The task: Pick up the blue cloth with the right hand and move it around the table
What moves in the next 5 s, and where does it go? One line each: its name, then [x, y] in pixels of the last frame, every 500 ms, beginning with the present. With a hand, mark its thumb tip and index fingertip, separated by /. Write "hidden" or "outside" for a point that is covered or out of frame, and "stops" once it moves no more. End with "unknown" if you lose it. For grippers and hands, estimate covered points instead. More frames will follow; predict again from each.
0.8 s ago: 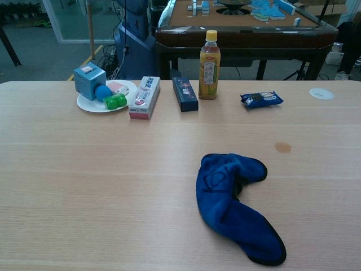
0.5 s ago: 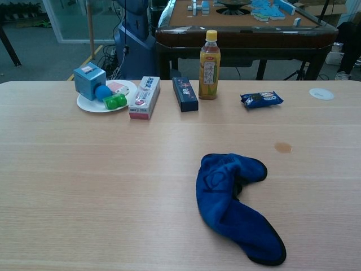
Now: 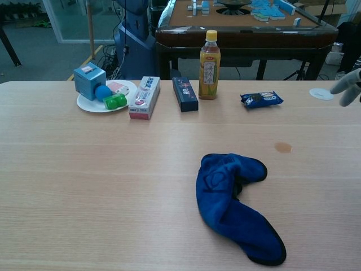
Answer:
blue cloth: [235, 207] [235, 207] [235, 207] [235, 206] [238, 196] [255, 159] [285, 123] [314, 127] [307, 142] [281, 151] [268, 157]
right robot hand: [360, 148]/[331, 92] [296, 177]/[264, 120] [256, 202]/[223, 147] [241, 217]/[213, 168] [236, 201]/[219, 169] [247, 151]/[242, 135] [279, 117]/[276, 101] [305, 120]/[301, 104] [297, 138]/[291, 125] [271, 147]/[265, 133] [258, 151]/[252, 137]

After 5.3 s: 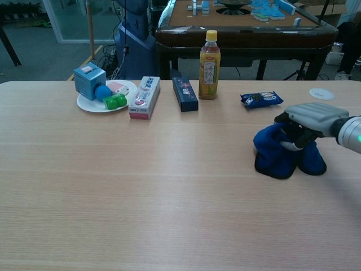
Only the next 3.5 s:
blue cloth: [288, 151] [288, 155] [263, 169] [297, 156] [285, 162] [235, 164] [219, 185] [217, 190]
right robot hand: [280, 143]/[276, 129] [278, 148]/[271, 134] [253, 161]/[246, 147] [289, 148]/[284, 134] [274, 154]/[268, 141] [231, 156]/[223, 141] [234, 165]/[206, 118] [287, 139]/[258, 79]

